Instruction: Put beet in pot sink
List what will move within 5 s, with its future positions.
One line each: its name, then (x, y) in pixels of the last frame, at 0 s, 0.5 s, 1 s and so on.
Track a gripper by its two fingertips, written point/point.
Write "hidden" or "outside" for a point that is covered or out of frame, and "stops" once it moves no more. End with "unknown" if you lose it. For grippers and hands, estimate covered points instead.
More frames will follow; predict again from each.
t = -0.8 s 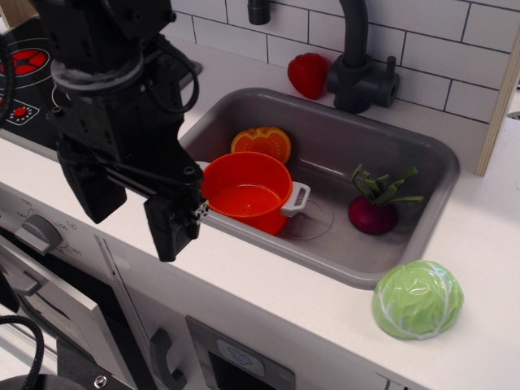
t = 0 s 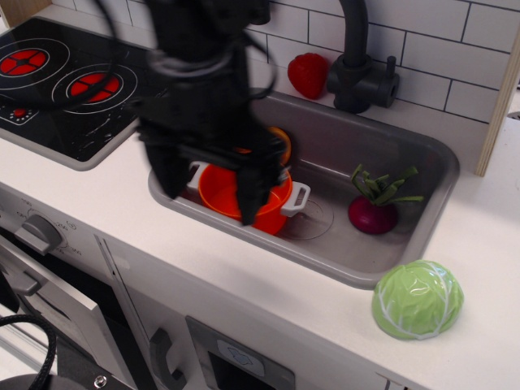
purple beet with green leaves: (377, 204) (377, 204) (377, 204) (377, 205) (376, 208) (373, 191) (329, 169) (259, 174) (233, 187) (241, 196) (245, 200)
black robot gripper: (172, 195)/(249, 223) (244, 160)/(318, 169) (310, 158)/(383, 157) (352, 189)/(418, 190) (358, 205)/(402, 207) (361, 195)/(386, 196) (319, 173)/(335, 173) (245, 178)/(261, 178) (214, 185)/(236, 183) (210, 175)/(253, 172) (191, 163)/(261, 158)

